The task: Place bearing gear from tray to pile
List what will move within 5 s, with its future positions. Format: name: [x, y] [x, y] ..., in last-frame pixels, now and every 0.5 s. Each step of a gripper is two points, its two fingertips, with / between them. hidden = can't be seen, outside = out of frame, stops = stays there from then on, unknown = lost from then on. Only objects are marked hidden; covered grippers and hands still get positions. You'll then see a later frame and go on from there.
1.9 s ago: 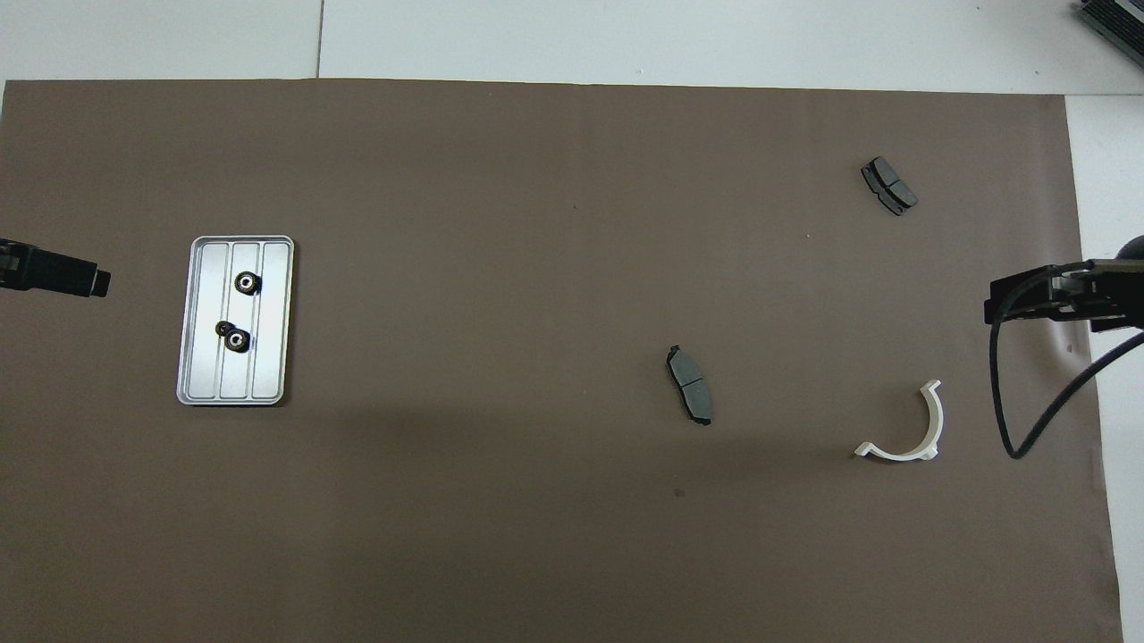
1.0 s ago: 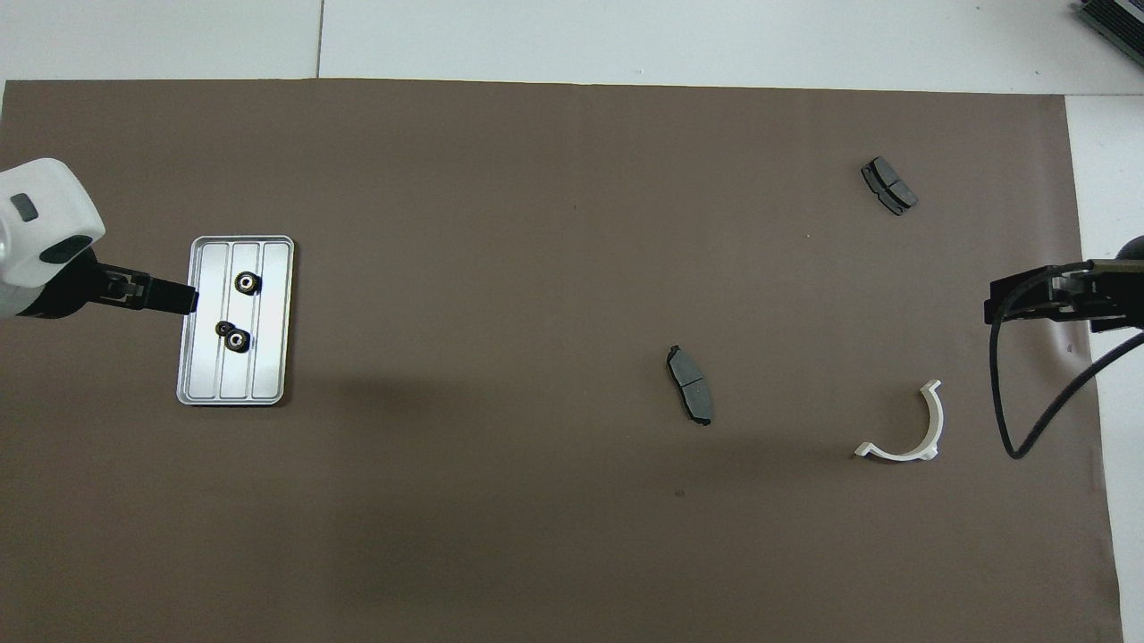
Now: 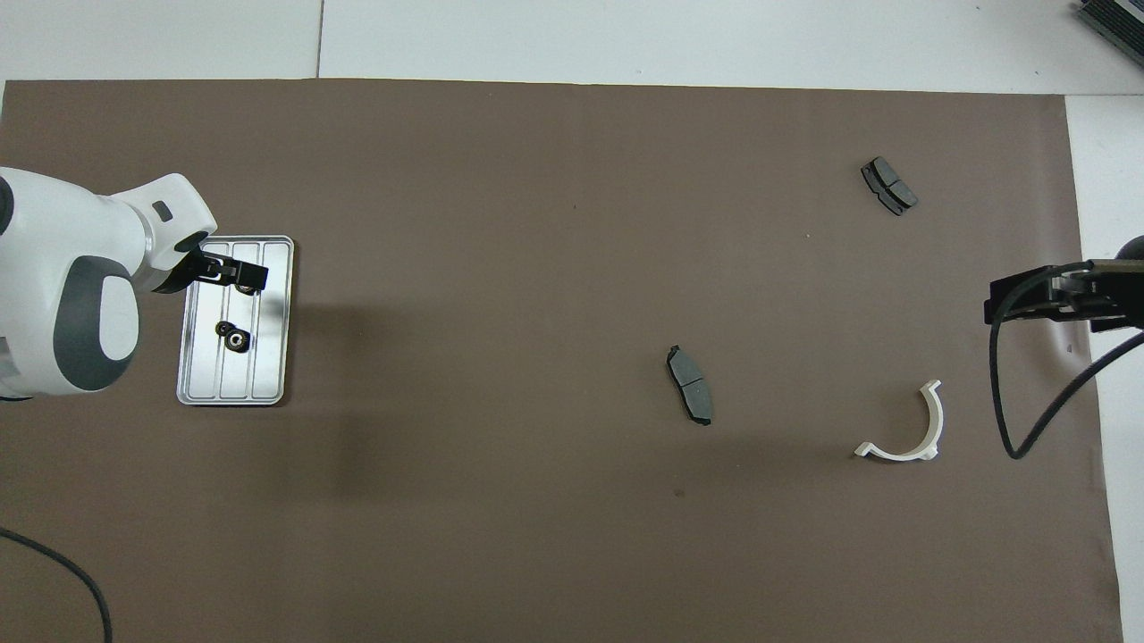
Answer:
black bearing gear: [247, 282] [247, 282] [247, 282] [247, 282] [247, 282] [255, 278] [339, 251] [358, 252] hidden hidden [583, 352]
robot's left gripper: [264, 276]/[216, 268] [264, 271]/[221, 264] [259, 271]/[223, 266] [254, 271]/[229, 268] [253, 271]/[230, 268] [253, 266]/[230, 263] [354, 247]/[331, 249] [533, 308]/[510, 313] [598, 340]/[569, 344] [579, 302]/[515, 316] [359, 247]/[293, 259]

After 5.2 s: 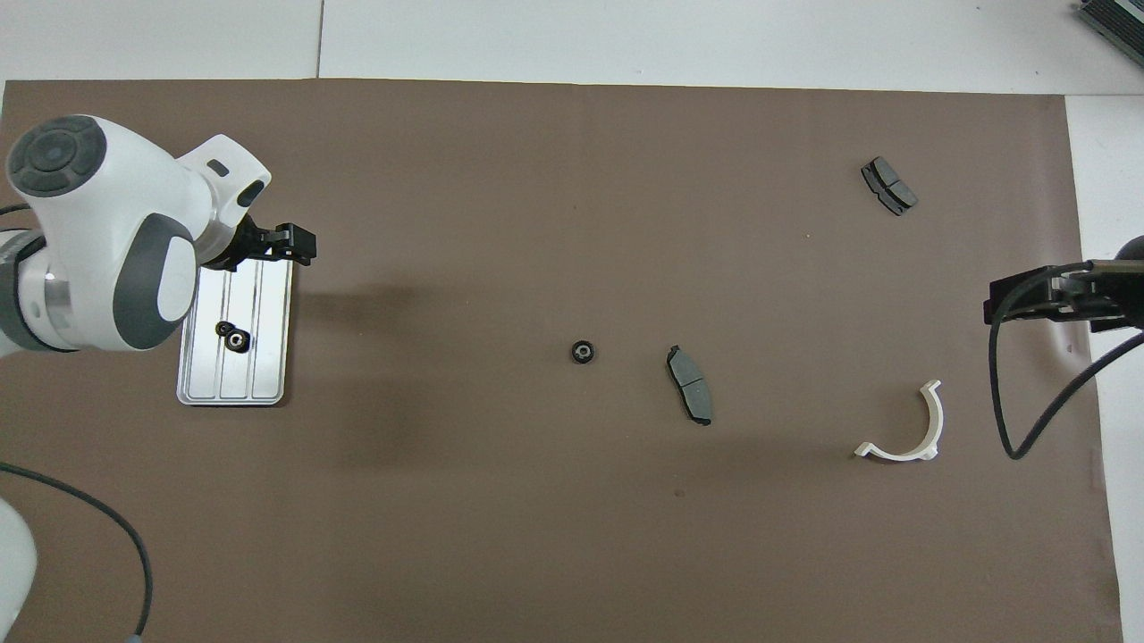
black bearing gear: [238, 341] [238, 341] [238, 341] [238, 341] [238, 341] [238, 341] [238, 341] [300, 287] [417, 286] hidden hidden
robot's left gripper: [295, 254]/[226, 260] [251, 298]/[185, 303] [259, 327]/[198, 336] [261, 330]/[216, 342] [251, 331]/[219, 341] [246, 332]/[223, 339] [245, 326]/[222, 333] [293, 274]/[269, 281] [444, 292]/[420, 299] [580, 315]/[555, 319] [602, 308]/[537, 317]
robot's right gripper: [1093, 318]/[993, 311] [997, 291]/[904, 290] [737, 301]/[662, 299] [619, 333]/[554, 336] [611, 351]/[551, 356] [607, 351]/[557, 356] [599, 350]/[563, 353] [595, 345]/[573, 347] [721, 276]/[696, 277] [863, 253]/[838, 256] [885, 262]/[861, 264]

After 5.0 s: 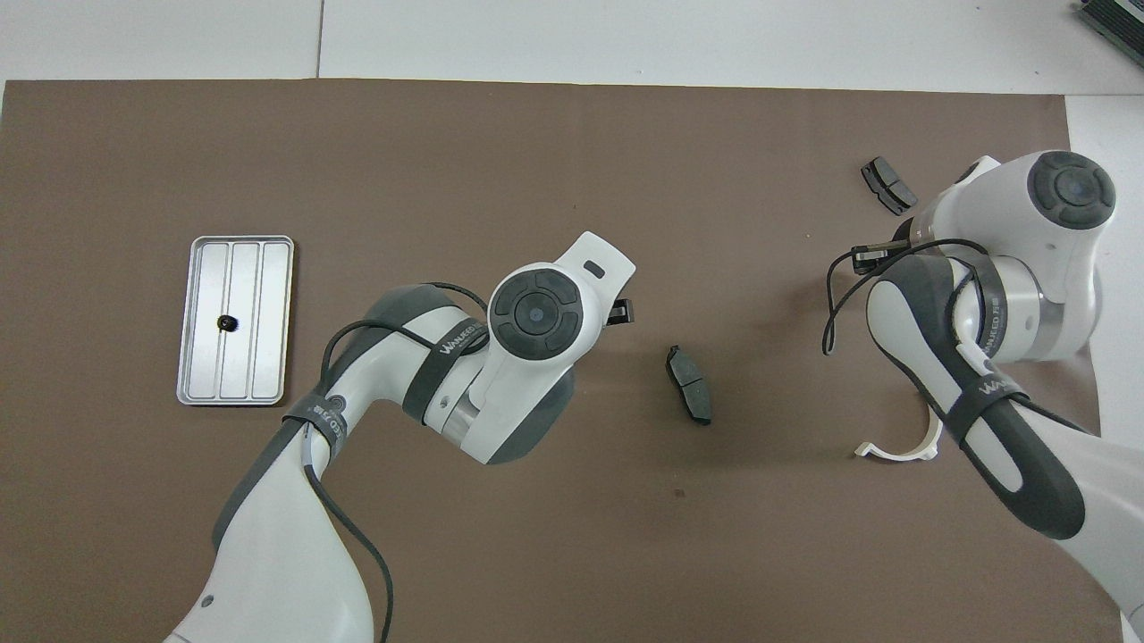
small black bearing gear: [227, 323] hidden hidden [227, 323] [227, 323] [227, 323] [227, 323] [227, 323] [256, 300] [410, 287] [481, 296]
robot's left gripper: [605, 311]/[542, 320] [422, 226]/[360, 246] [266, 255]/[199, 265] [258, 300]/[195, 310] [250, 313]/[196, 324] [241, 308]/[201, 316] [238, 314]/[211, 320] [234, 314]/[218, 318] [252, 296]/[236, 301] [399, 285]/[383, 292] [565, 324]/[549, 330]
robot's right gripper: [886, 263]/[863, 265] [871, 261]/[844, 263] [899, 243]/[835, 249] [786, 262]/[717, 261] [650, 306]/[583, 305] [612, 321]/[550, 325] [608, 324]/[557, 328] [594, 328]/[570, 330] [605, 321]/[582, 321] [757, 267]/[731, 267] [832, 281]/[808, 282]

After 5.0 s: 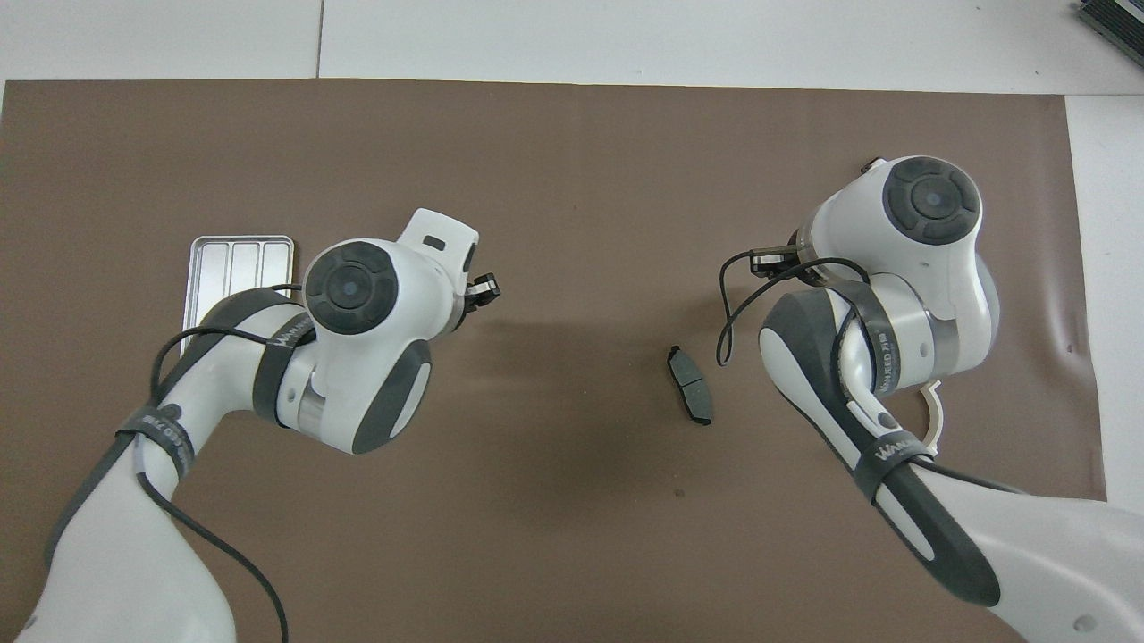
small black bearing gear: [481, 296] hidden hidden [563, 347] [563, 347] hidden hidden hidden hidden hidden hidden
robot's left gripper: [560, 322]/[544, 328] [600, 303]/[546, 322] [375, 208]/[306, 231] [184, 237]/[102, 246] [134, 288]/[39, 295] [136, 311]/[36, 315] [99, 311]/outside [78, 251]/outside [88, 222]/outside [106, 247]/[7, 252] [109, 250]/[11, 253]
robot's right gripper: [832, 280]/[808, 281] [823, 310]/[801, 311] [840, 313]/[788, 316] [807, 277]/[741, 276] [686, 297]/[618, 293] [592, 346]/[528, 343] [596, 337]/[532, 332] [596, 337]/[535, 333] [584, 347]/[543, 345] stops

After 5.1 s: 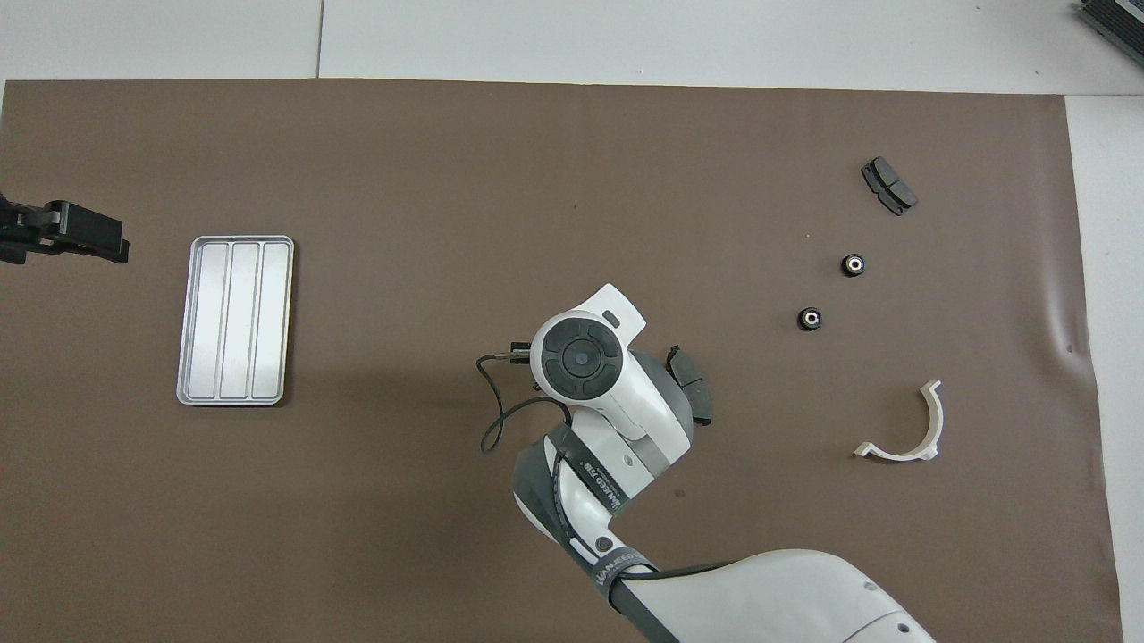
robot's right gripper: [579, 353]/[546, 352] [578, 352]/[545, 351] [573, 350]/[553, 350] [571, 350]/[555, 349] [657, 282]/[641, 281] [792, 225]/[776, 224] [801, 229]/[786, 229] [812, 231]/[796, 230] [844, 214]/[783, 210] [910, 209]/[837, 203] [1027, 252]/[938, 247]

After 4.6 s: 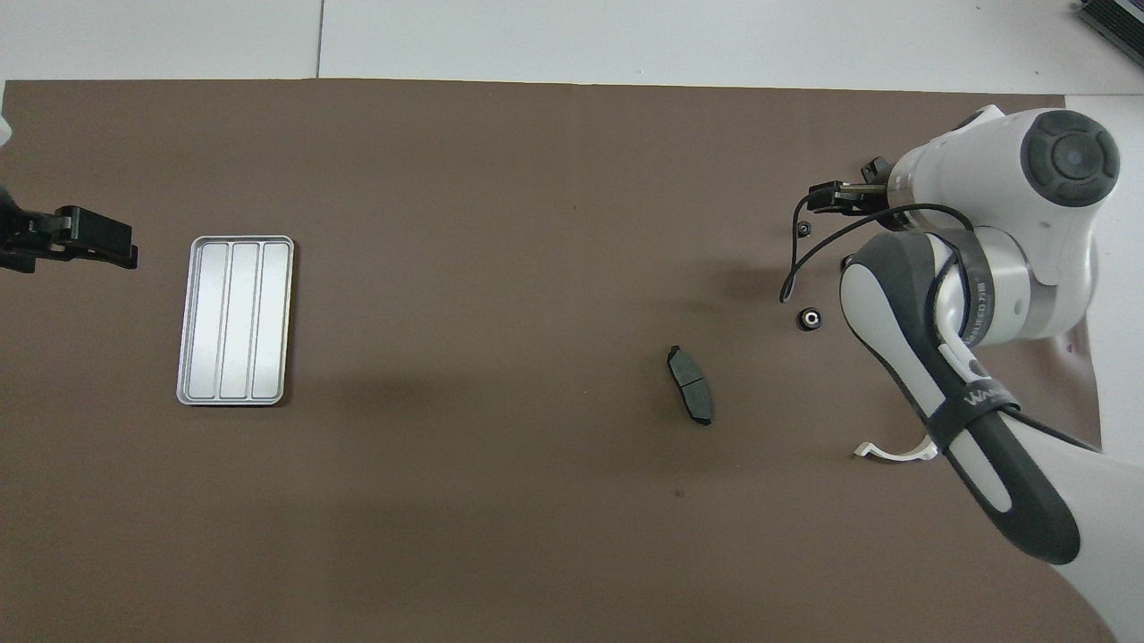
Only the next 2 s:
robot's right gripper: [931, 210]/[855, 203] [1047, 268]/[955, 264] [1081, 295]/[984, 290] stops

